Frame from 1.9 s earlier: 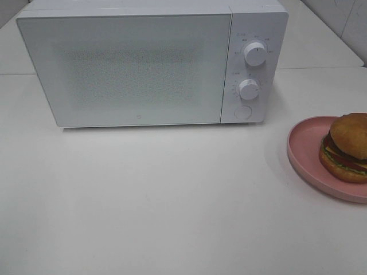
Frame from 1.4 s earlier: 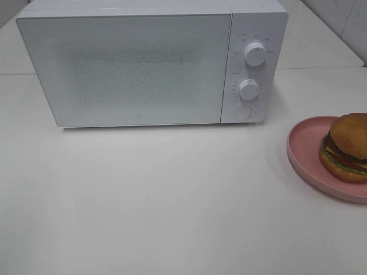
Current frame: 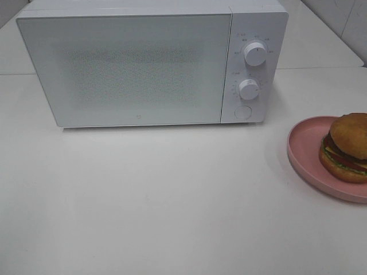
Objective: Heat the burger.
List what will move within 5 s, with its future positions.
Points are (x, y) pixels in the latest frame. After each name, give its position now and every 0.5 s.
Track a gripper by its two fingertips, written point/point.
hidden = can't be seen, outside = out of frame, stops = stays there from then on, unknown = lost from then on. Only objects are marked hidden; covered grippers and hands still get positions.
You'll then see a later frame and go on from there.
right gripper: outside outside outside outside outside outside (354, 31)/(358, 27) (274, 68)/(278, 64) (226, 101)/(229, 97) (217, 105)/(220, 101) (232, 102)/(232, 98)

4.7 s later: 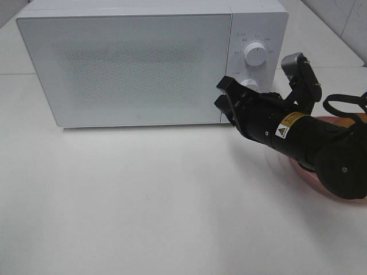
white microwave door: (131, 70) (131, 70) (131, 70) (131, 70) (131, 70) (131, 70) (131, 70) (131, 70) (124, 86) (108, 106) (80, 127)
right gripper: (216, 104)/(218, 100) (243, 100)/(241, 96) (243, 98)/(242, 93) (238, 120)/(237, 116) (240, 116)/(238, 112) (240, 115)/(239, 111) (240, 115)/(239, 111) (239, 115)/(238, 111) (238, 114)/(237, 110) (234, 112)/(233, 108) (226, 108)/(225, 104)

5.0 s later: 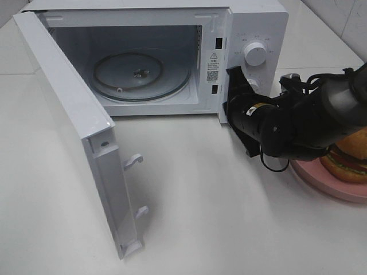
right gripper: (226, 108)/(225, 104) (212, 116)/(212, 112) (189, 108)/(192, 104) (196, 134)/(199, 130) (218, 148)/(224, 144) (228, 162)/(248, 156) (212, 163)/(255, 159) (255, 144)/(295, 140) (275, 170)/(314, 157) (274, 174)/(309, 161) (281, 172)/(300, 163)

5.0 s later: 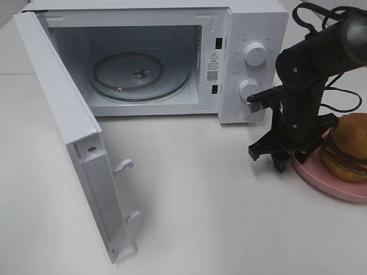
pink plate: (349, 159) (348, 148) (357, 155) (354, 156) (322, 154) (292, 162) (257, 156) (246, 154) (209, 139) (177, 128) (167, 132)
burger: (352, 148) (347, 134) (356, 142) (354, 143) (326, 138) (290, 140) (254, 135) (243, 132) (204, 118) (171, 108) (159, 114)
right gripper: (281, 172)/(300, 163) (296, 168)/(303, 160) (306, 175)/(314, 166) (309, 180)/(316, 171) (290, 187)/(296, 178) (277, 198)/(282, 186) (258, 198)/(261, 185) (253, 195)/(256, 183) (232, 177)/(235, 166) (213, 163)/(217, 153) (201, 163)/(204, 153)

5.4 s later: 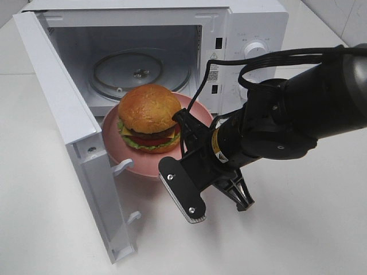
pink plate: (159, 135) (163, 109) (155, 96) (140, 97) (134, 85) (149, 80) (152, 82) stops
burger: (150, 119) (157, 92) (149, 80) (136, 79) (132, 66) (147, 61) (152, 65) stops
right gripper: (192, 162)/(194, 153) (193, 135)/(196, 125) (181, 121)/(184, 113) (165, 120)/(168, 111) (150, 107)/(152, 100) (149, 102)/(151, 95) (146, 104)/(151, 96) (146, 112)/(161, 102) (147, 120)/(175, 100) (157, 132)/(189, 115) (170, 114)/(205, 98)

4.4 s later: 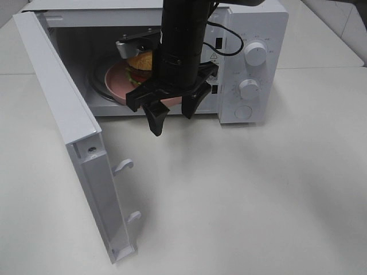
right gripper: (157, 136)/(188, 119) (157, 117)/(192, 101) (221, 101)/(258, 86) outside outside outside outside outside outside outside outside

